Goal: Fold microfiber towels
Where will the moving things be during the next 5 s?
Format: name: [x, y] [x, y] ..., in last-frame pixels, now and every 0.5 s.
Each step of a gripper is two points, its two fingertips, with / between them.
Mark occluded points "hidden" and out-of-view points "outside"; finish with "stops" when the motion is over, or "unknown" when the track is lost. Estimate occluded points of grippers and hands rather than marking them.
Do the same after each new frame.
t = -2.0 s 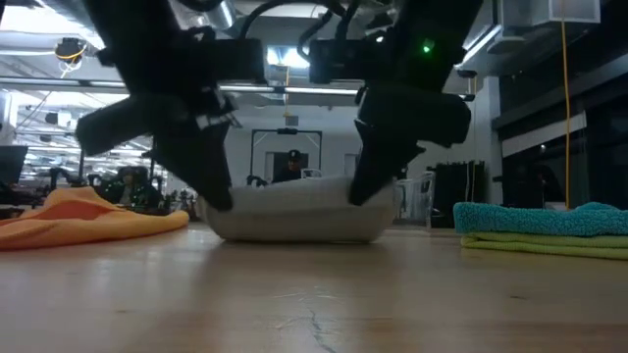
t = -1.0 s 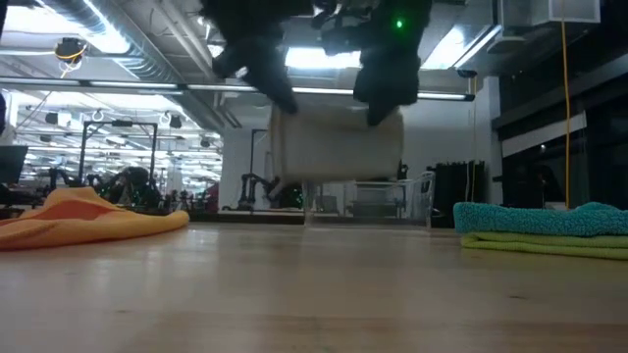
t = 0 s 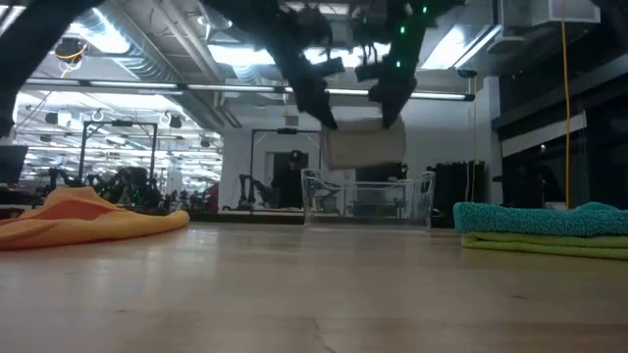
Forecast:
white towel: [364, 143] [358, 179] [360, 193] [359, 202] [363, 212] stops
robot's left gripper: [334, 126]/[334, 126] [331, 157]/[331, 157] [333, 173]/[333, 173] [329, 180]/[329, 180] [330, 183]/[330, 184] [316, 131]/[316, 133] [250, 64]/[249, 56] [297, 45]/[294, 34] [434, 51]/[434, 45] [461, 100]/[460, 94] [461, 142]/[457, 142]
robot's right gripper: [386, 125]/[387, 125] [382, 170]/[382, 169] [384, 177]/[384, 176] [381, 192]/[382, 191] [398, 191]/[400, 193] [400, 157]/[404, 161] [418, 72]/[422, 83] [535, 89]/[543, 103] [558, 114]/[557, 129] [626, 112]/[621, 124] outside

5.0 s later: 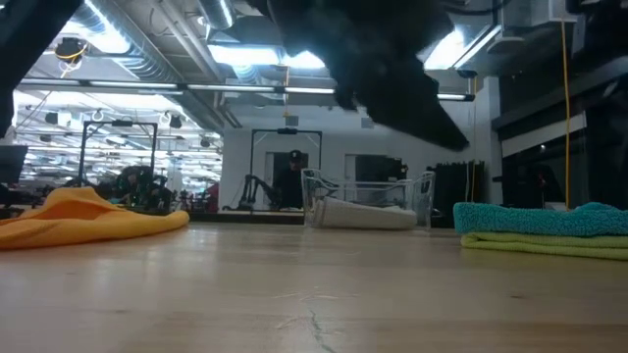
teal towel: [546, 219] [546, 219] [547, 219] [547, 220] [548, 220] [543, 202] [531, 181] [529, 183] [506, 173] [463, 147] [421, 128]
lime green towel: [549, 244] [549, 244] [549, 244] [549, 245] [549, 246] [553, 235] [555, 218] [557, 219] [555, 229] [549, 236] [545, 242]
robot's left gripper: [461, 142]/[457, 142] [477, 186]/[472, 191] [473, 199]/[470, 206] [474, 219]/[471, 227] [481, 212]/[479, 221] [471, 205]/[471, 205] [448, 121]/[448, 121] [461, 153]/[461, 153] [460, 152]/[460, 152] [451, 150]/[451, 150] [393, 65]/[393, 65]
robot's right gripper: outside outside outside outside outside outside [598, 121]/[598, 121] outside outside [605, 145]/[605, 145] [465, 83]/[465, 83]

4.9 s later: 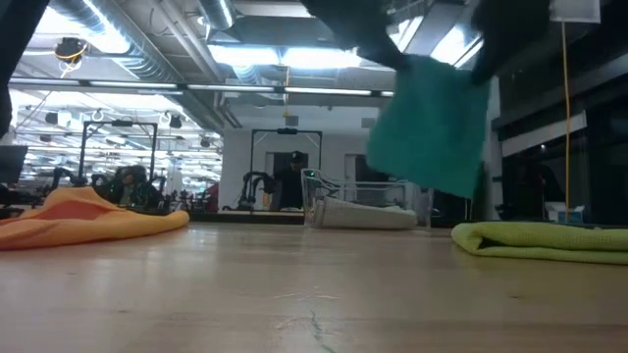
teal towel: [430, 126] [386, 135] [351, 146] [356, 168] [356, 177] [358, 184] [363, 191] [367, 196] stops
robot's left gripper: [408, 71]/[408, 71] [352, 86]/[352, 86] [327, 105]/[327, 105] [341, 135]/[341, 135] [334, 148]/[334, 148] [335, 160]/[335, 160] [333, 166]/[333, 165] [322, 154]/[324, 152] [328, 125]/[330, 118] [424, 85]/[420, 76] [503, 182]/[502, 181]
robot's right gripper: [480, 80]/[480, 80] [414, 80]/[414, 80] [376, 121]/[376, 121] [377, 143]/[377, 143] [376, 160]/[376, 159] [387, 171]/[387, 171] [396, 177]/[395, 177] [418, 141]/[419, 143] [479, 88]/[479, 94] [612, 141]/[610, 149] outside

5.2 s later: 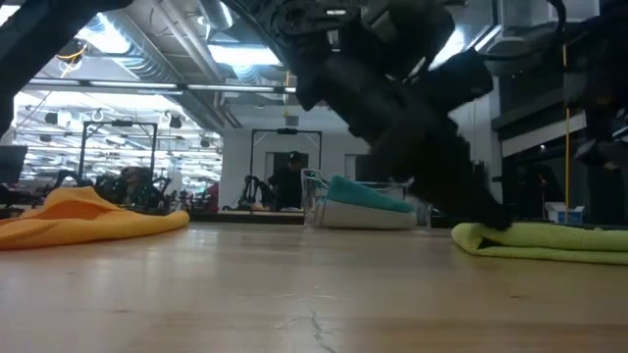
lime green towel: [545, 243] [545, 244] [544, 244] [537, 241] [524, 239] [516, 238] [530, 215] [442, 154] [375, 133] [350, 156] [356, 169]
robot's left gripper: [503, 219]/[503, 223] [479, 246]/[481, 251] [476, 247]/[479, 251] [461, 256]/[466, 259] [457, 259]/[462, 261] [458, 257]/[463, 261] [463, 217]/[463, 217] [406, 110]/[406, 110] [347, 91]/[347, 91] [330, 115]/[330, 115] [338, 144]/[338, 144]
robot's right gripper: outside outside outside outside/[610, 278] [624, 281]/[596, 267] [626, 269]/[613, 261] [601, 208]/[600, 208] [487, 112]/[487, 112] [389, 91]/[389, 90] [364, 144]/[364, 144] [375, 145]/[375, 145]

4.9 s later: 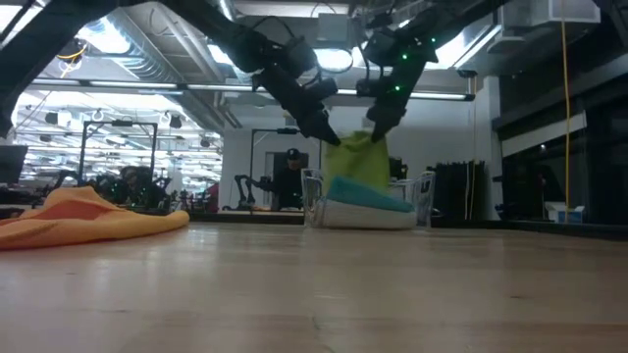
lime green towel: [355, 168] [359, 176] [361, 182] [361, 184] [361, 184] [361, 184] [361, 184] hidden hidden hidden hidden
orange towel: [80, 221] [80, 221] [80, 221] [80, 221] [80, 221] [144, 224] [191, 226] stops
robot's left gripper: [339, 142]/[339, 142] [338, 159]/[338, 159] [332, 167]/[333, 167] [301, 111]/[302, 108] [183, 118]/[180, 110] [120, 233]/[120, 230] [304, 172]/[307, 161] [101, 145]/[93, 136] [106, 118]/[100, 110] [110, 115]/[104, 108] [115, 115]/[109, 108]
robot's right gripper: [373, 139]/[373, 139] [385, 165]/[385, 165] [402, 171]/[403, 173] [417, 142]/[417, 148] [421, 109]/[417, 118] [422, 95]/[414, 106] [480, 87]/[470, 100] [337, 62]/[329, 77] [298, 209]/[292, 207] [306, 234]/[295, 226] [293, 263]/[286, 250]

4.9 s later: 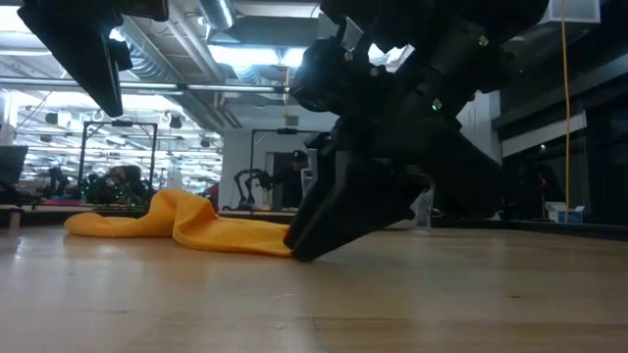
orange towel: [194, 226] [211, 218] [261, 207] [307, 209] [318, 209] [325, 216] [325, 218] [312, 214] [279, 139] [287, 125] [295, 110]
robot's left gripper: [115, 115]/[109, 108] [125, 113]/[121, 106] [180, 89]/[176, 80] [266, 195]/[269, 194] [275, 233]/[278, 232] [263, 234]/[267, 230] [262, 234]/[263, 227] [262, 207]/[262, 207] [258, 13]/[258, 13] outside outside
robot's right gripper: [299, 268]/[290, 255] [302, 246]/[302, 245] [385, 123]/[385, 123] [465, 122]/[464, 122] [476, 121]/[476, 121] [482, 124]/[481, 124] [482, 124]/[481, 124] [472, 124]/[472, 124] [407, 43]/[407, 43] outside outside

